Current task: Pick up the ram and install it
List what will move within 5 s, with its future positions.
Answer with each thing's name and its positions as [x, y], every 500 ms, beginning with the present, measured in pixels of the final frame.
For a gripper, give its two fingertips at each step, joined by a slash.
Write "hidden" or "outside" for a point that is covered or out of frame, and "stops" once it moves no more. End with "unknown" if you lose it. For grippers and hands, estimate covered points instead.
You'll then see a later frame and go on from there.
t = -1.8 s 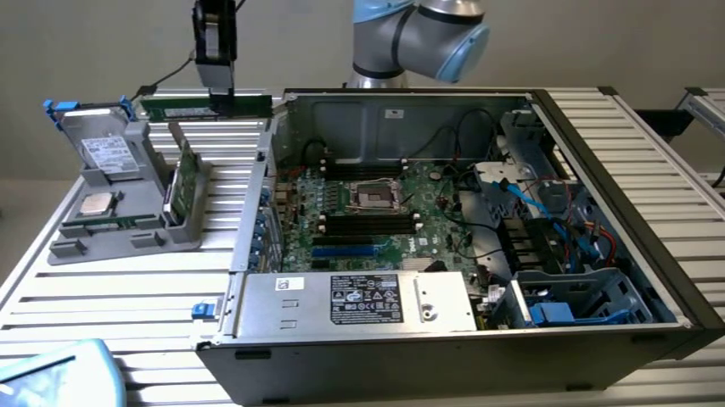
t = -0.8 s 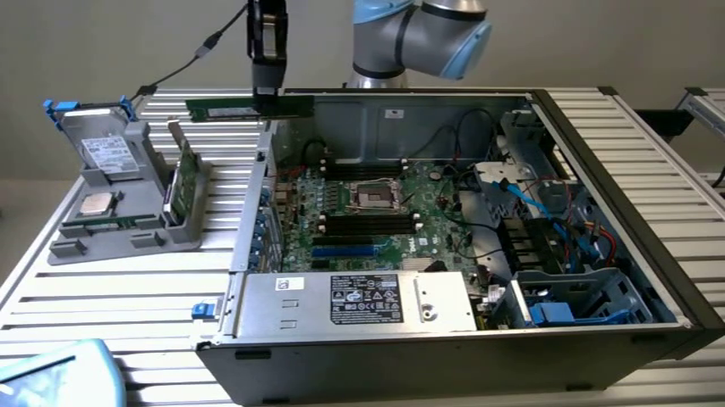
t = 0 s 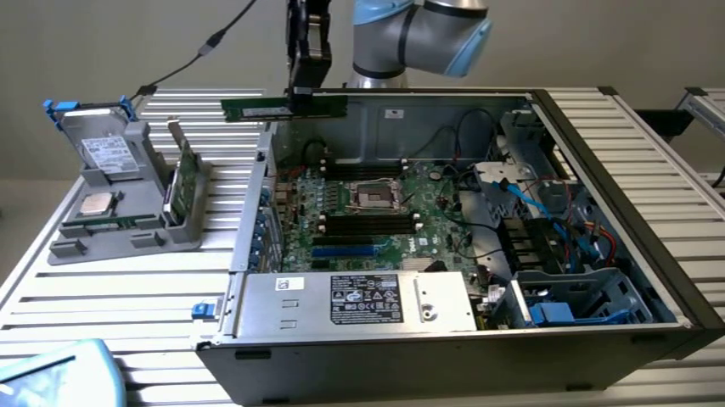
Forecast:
green RAM stick: [284, 109] [306, 109] [325, 109] [345, 109] [365, 109] [373, 109] [375, 109] [377, 112] [381, 115] [386, 122] [388, 127]
gripper: [298, 105]/[298, 107] [318, 104]/[319, 107] [339, 104]/[339, 106] [359, 104]/[360, 106] [378, 104]/[379, 106] [387, 105]/[387, 107] [387, 105]/[388, 108] [388, 107]/[388, 109] [395, 112]/[396, 114] [402, 117]/[402, 119] [401, 124]/[401, 126]

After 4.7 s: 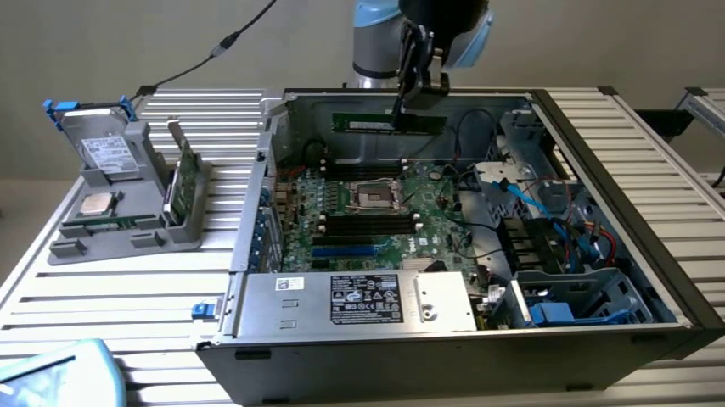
green RAM stick: [389, 124] [387, 129] [386, 134] [385, 139] [384, 141] [384, 141] [384, 141] [379, 146] [373, 151] [371, 156] [370, 159]
gripper: [401, 120]/[402, 122] [400, 126]/[401, 128] [398, 133]/[399, 135] [396, 138]/[397, 140] [396, 138]/[397, 140] [396, 138]/[397, 140] [396, 138]/[397, 140] [393, 141]/[394, 144] [385, 147]/[386, 149] [383, 152]/[384, 154] [383, 156]/[383, 158]

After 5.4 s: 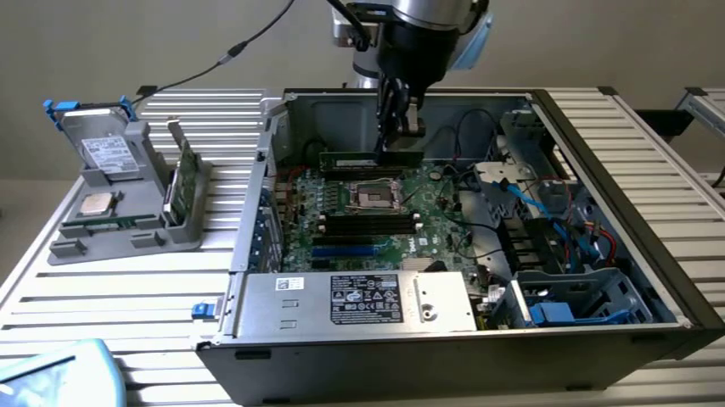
green RAM stick: [372, 161] [373, 165] [373, 168] [374, 173] [376, 178] [377, 183] [377, 188] [376, 193] [374, 197] [372, 200] [372, 203]
gripper: [383, 158]/[383, 159] [384, 162]/[385, 164] [384, 166]/[384, 168] [389, 170]/[389, 172] [390, 175]/[390, 177] [389, 180]/[389, 182] [388, 184]/[389, 186] [388, 187]/[388, 189] [385, 192]/[386, 194] [383, 196]/[383, 198] [382, 200]/[382, 202]

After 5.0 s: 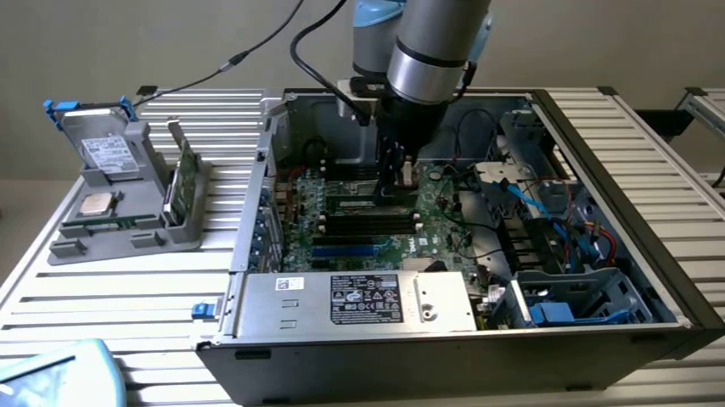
green RAM stick: [372, 203] [371, 208] [370, 211] [369, 213] [369, 216] stops
gripper: [382, 200]/[382, 202] [381, 204]/[382, 206] [381, 208]/[382, 210] [381, 211]/[382, 213] stops

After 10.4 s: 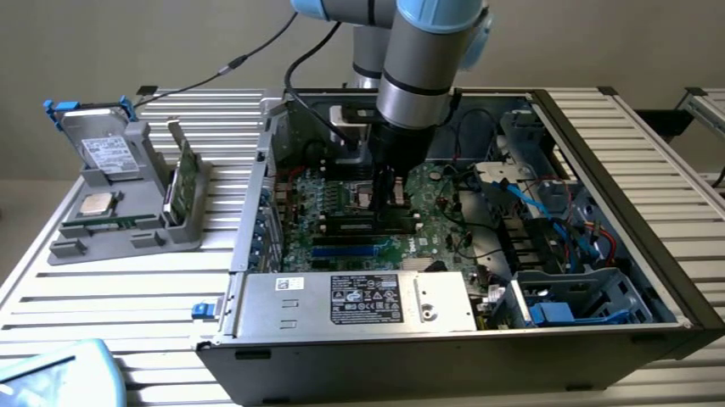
gripper: [378, 212]/[380, 227] [374, 206]/[377, 221] [373, 204]/[376, 219] [373, 204]/[376, 219] [373, 204]/[376, 219] [374, 207]/[375, 216] [374, 211]/[375, 212] [381, 211]/[381, 211] [391, 211]/[391, 211] [396, 212]/[396, 213] [394, 217]/[395, 217]

